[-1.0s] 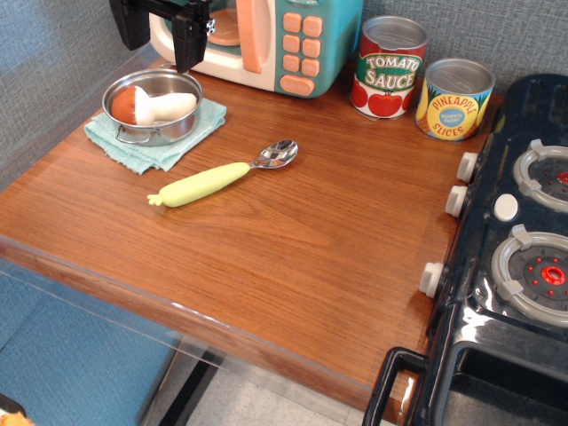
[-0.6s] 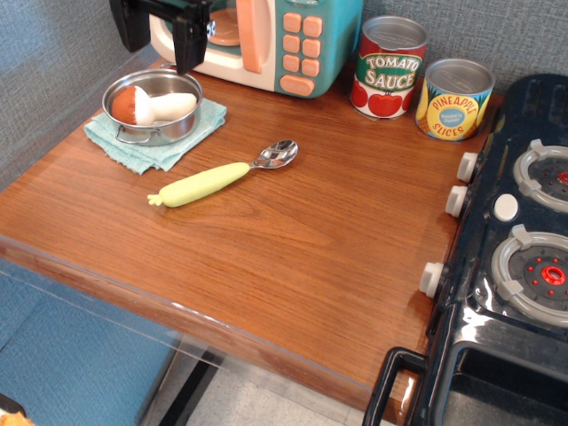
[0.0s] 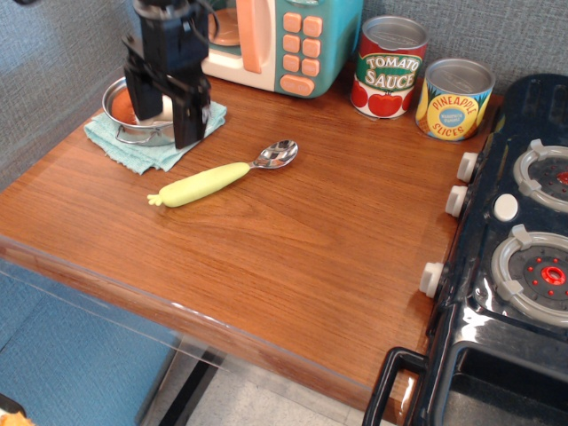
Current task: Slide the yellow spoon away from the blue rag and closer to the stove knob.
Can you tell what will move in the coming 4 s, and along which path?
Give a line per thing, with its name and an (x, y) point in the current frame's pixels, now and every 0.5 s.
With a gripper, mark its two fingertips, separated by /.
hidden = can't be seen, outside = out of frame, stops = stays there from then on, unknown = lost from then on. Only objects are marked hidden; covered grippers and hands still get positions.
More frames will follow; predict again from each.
yellow-handled spoon: (220, 177) (220, 177) (220, 177) (223, 166) (251, 177) (319, 254) (336, 273) (341, 278) (343, 280)
black robot gripper: (147, 118)/(188, 146) (167, 160)/(199, 194) (173, 185)/(196, 210) (179, 184)/(203, 199) (212, 206)/(243, 219) (288, 281)/(323, 298) (300, 279)/(352, 299) (296, 258)/(368, 281) (287, 233)/(368, 260)

